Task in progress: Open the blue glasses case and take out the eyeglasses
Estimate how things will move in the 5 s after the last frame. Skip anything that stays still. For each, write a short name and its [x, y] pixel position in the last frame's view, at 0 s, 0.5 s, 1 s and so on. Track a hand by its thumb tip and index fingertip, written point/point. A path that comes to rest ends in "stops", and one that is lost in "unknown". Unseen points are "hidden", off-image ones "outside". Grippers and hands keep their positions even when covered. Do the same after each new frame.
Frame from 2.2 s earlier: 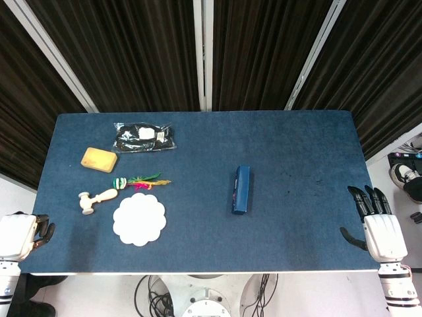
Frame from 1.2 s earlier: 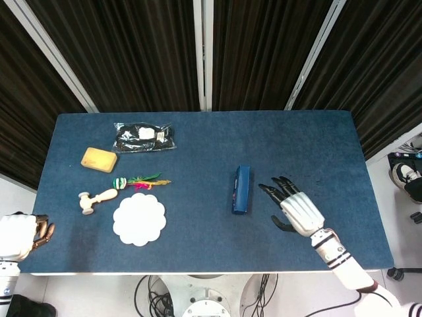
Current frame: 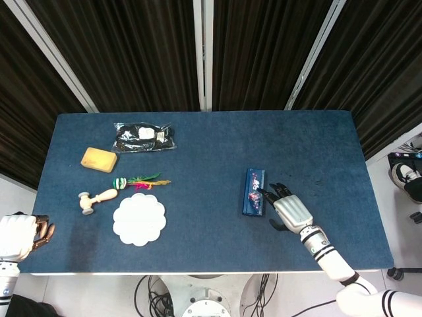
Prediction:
blue glasses case: [254, 192] [254, 192] [245, 192] [233, 195] [231, 200] [231, 200] [232, 200] [235, 200] [238, 196] [236, 191] [236, 190]
right hand: [270, 220]/[258, 190] [275, 211]/[266, 176] [254, 198]/[241, 174] [238, 201]/[221, 179] [237, 208]/[220, 182] [239, 207]/[223, 180] [240, 204]/[225, 182] [241, 199]/[231, 186] [243, 188]/[232, 174] [244, 194]/[228, 165] [246, 217]/[224, 181]

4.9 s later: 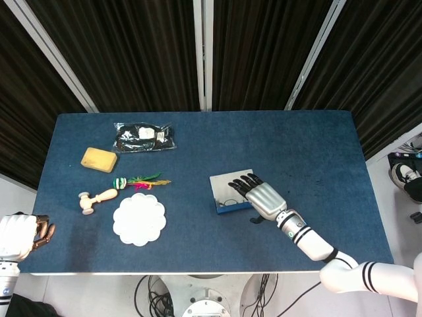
blue glasses case: [236, 191] [235, 186] [242, 174] [245, 172] [245, 172] [245, 177] [239, 186] [235, 187] stops
wire-framed eyeglasses: [239, 201] [235, 195] [237, 181] [241, 180] [241, 180] [238, 181] [228, 184] [226, 181] stops
right hand: [251, 220]/[229, 184] [228, 205]/[206, 170] [230, 185]/[215, 150] [258, 182]/[245, 145] [263, 186]/[250, 149] [252, 193]/[234, 157] [223, 199]/[200, 164] [217, 190]/[197, 156] [231, 184]/[218, 160] [226, 180]/[216, 166] [224, 179]/[216, 166]

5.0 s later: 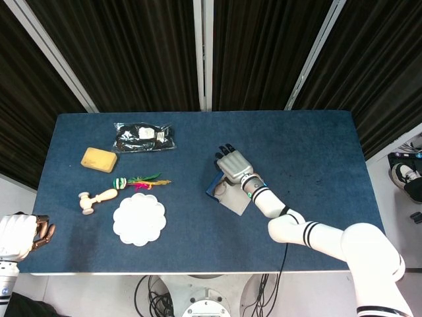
wire-framed eyeglasses: [226, 181] [227, 182] [228, 178] [241, 190] [243, 190] [243, 190] [243, 190] [243, 190] [240, 194] [225, 211] [210, 220]
right hand: [224, 179]/[216, 166] [224, 178]/[216, 166] [226, 173]/[220, 160] [229, 171]/[225, 160] [233, 173]/[225, 159] [242, 187]/[231, 169] [247, 191]/[241, 182] [245, 190]/[240, 184] [241, 193]/[237, 189] [224, 208]/[220, 203] [219, 217]/[206, 203]

